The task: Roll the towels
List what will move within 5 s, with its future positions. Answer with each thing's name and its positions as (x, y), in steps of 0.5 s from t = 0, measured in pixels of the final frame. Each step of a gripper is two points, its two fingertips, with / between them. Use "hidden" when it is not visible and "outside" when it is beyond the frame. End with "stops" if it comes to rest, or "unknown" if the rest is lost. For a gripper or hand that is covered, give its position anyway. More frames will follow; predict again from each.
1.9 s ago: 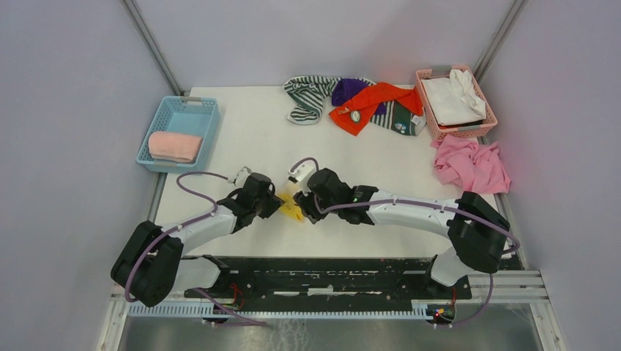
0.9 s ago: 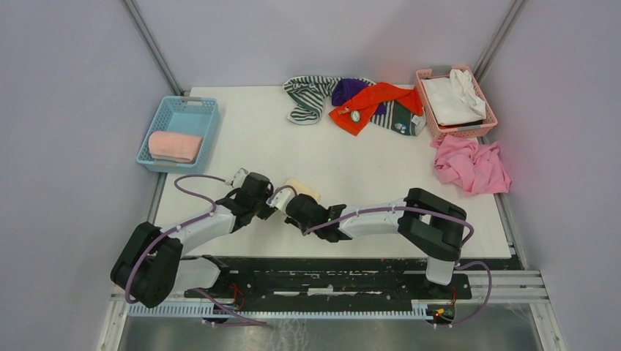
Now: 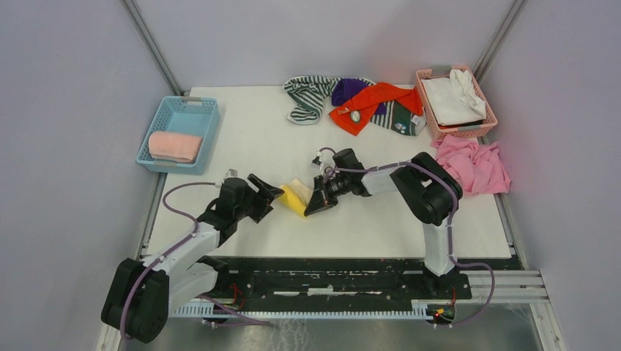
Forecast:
yellow towel: (296, 198) (296, 199) (295, 200) hidden hidden (298, 202) (301, 207) (304, 208) (306, 207) (294, 191) (287, 194)
robot's left gripper: (272, 206)/(283, 191) (279, 203)/(286, 193) (279, 203)/(284, 195) (279, 203)/(284, 195) (278, 202)/(286, 190) (268, 206)/(279, 191) (280, 213)/(290, 200) (297, 208)/(304, 200) (303, 203)/(305, 200) (288, 190)/(290, 186) (281, 193)/(283, 189)
robot's right gripper: (306, 214)/(306, 214) (308, 214)/(308, 214) (309, 211)/(317, 203) (294, 218)/(300, 203) (296, 209)/(296, 209) (297, 210)/(297, 210) (300, 213)/(300, 213) (306, 214)/(306, 214) (310, 210)/(316, 210) (328, 200)/(344, 192) (310, 206)/(327, 195)

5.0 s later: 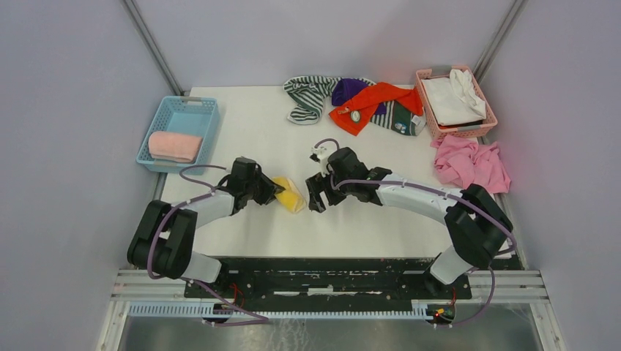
yellow towel: (286, 194) (251, 148) (205, 112) (196, 117) (190, 124) (187, 134) (186, 139) stops
robot's left gripper: (280, 192)/(283, 189) (246, 147)/(248, 143) (201, 112)/(201, 108) (183, 106)/(183, 102) (186, 133)/(187, 129) (182, 142)/(183, 138) (180, 146)/(182, 137) (180, 148)/(184, 134) (175, 145)/(180, 128) (166, 153)/(175, 131) (185, 156)/(201, 135)
robot's right gripper: (310, 206)/(327, 194) (327, 208)/(346, 195) (333, 210)/(353, 196) (340, 209)/(359, 196) (340, 210)/(359, 197) (340, 210)/(359, 197) (340, 210)/(360, 197) (340, 209)/(360, 196) (340, 208)/(360, 195) (342, 202)/(363, 189) (348, 189)/(371, 177)

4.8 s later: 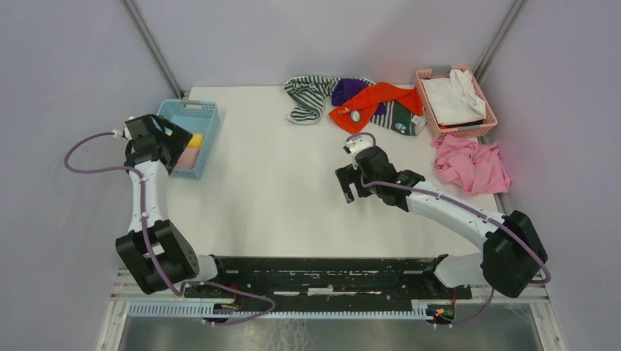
red towel: (374, 105) (374, 105) (374, 105) (374, 105) (374, 105) (374, 105) (373, 106) (373, 105) (331, 140) (297, 184) (287, 198)
robot's left gripper: (177, 159)/(191, 137) (212, 149)/(233, 134) (225, 143)/(252, 137) (203, 154)/(232, 146) (202, 154)/(231, 146) (207, 155)/(236, 148) (209, 155)/(238, 148) (208, 155)/(237, 148) (213, 155)/(241, 151) (235, 179)/(260, 172) (248, 210)/(269, 199)
robot's right gripper: (345, 190)/(369, 178) (357, 181)/(382, 171) (382, 169)/(410, 166) (404, 163)/(432, 168) (381, 149)/(405, 153) (361, 117)/(377, 124) (352, 119)/(361, 124) (359, 107)/(359, 107) (308, 108)/(311, 107) (318, 186)/(332, 179) (346, 196)/(359, 194)

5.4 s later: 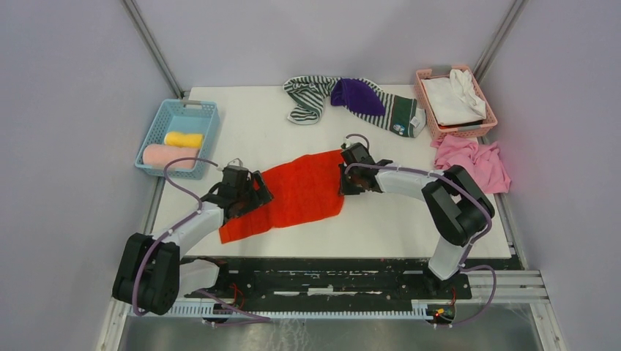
red towel: (288, 196) (300, 195) (309, 193) (318, 188) (328, 181) (330, 180) (330, 180) (330, 180) (325, 179) (323, 185) (327, 192)
robot's left gripper: (252, 207)/(273, 197) (258, 202)/(278, 193) (258, 203)/(279, 194) (274, 190)/(295, 182) (256, 189)/(279, 179) (235, 221)/(256, 209) (233, 224)/(253, 214) (239, 217)/(252, 210) (247, 210)/(247, 210) (222, 169)/(222, 169) (241, 168)/(241, 168)
robot's right gripper: (340, 192)/(340, 192) (344, 178)/(353, 174) (365, 199)/(375, 196) (381, 192)/(390, 193) (395, 186)/(406, 187) (394, 199)/(401, 200) (395, 201)/(395, 201) (394, 201)/(394, 201) (396, 201)/(396, 201) (419, 172)/(419, 172) (412, 173)/(412, 173)

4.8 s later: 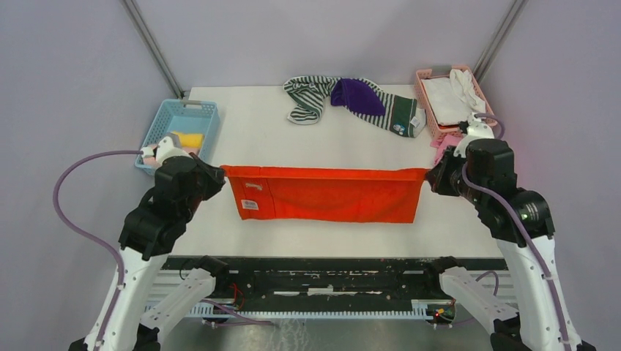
red towel: (327, 194) (327, 189) (329, 183) (331, 192) (335, 199) (335, 197) (342, 201) (344, 203) (341, 201) stops
robot's left gripper: (223, 169)/(223, 169) (254, 170)/(254, 170) (254, 164)/(254, 164) (251, 190)/(251, 190) (255, 206)/(255, 206) (254, 199)/(254, 199) (264, 205)/(264, 205) (266, 217)/(266, 217) (249, 181)/(249, 181) (265, 212)/(265, 212) (266, 216)/(266, 216)
robot's right gripper: (427, 173)/(427, 173) (398, 171)/(398, 171) (399, 161)/(399, 161) (407, 191)/(407, 191) (409, 209)/(409, 209) (410, 203)/(410, 203) (419, 198)/(419, 198) (417, 208)/(417, 208) (405, 181)/(405, 181) (411, 201)/(411, 201) (412, 200)/(412, 200)

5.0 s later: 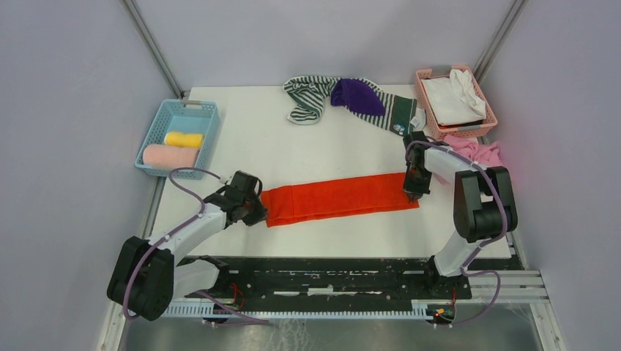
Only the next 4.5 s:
robot's left gripper: (267, 216)/(267, 216) (267, 221)/(267, 221) (255, 190)/(255, 190) (265, 218)/(265, 218) (275, 222)/(275, 222) (278, 230)/(278, 230) (262, 207)/(262, 207) (254, 212)/(258, 210) (256, 184)/(267, 177) (259, 197)/(263, 194)
robot's right gripper: (412, 200)/(412, 200) (415, 198)/(415, 198) (410, 192)/(410, 192) (413, 204)/(413, 204) (414, 204)/(414, 204) (414, 204)/(414, 204) (415, 204)/(415, 204) (412, 191)/(422, 194) (390, 169)/(399, 172) (391, 179)/(398, 183)

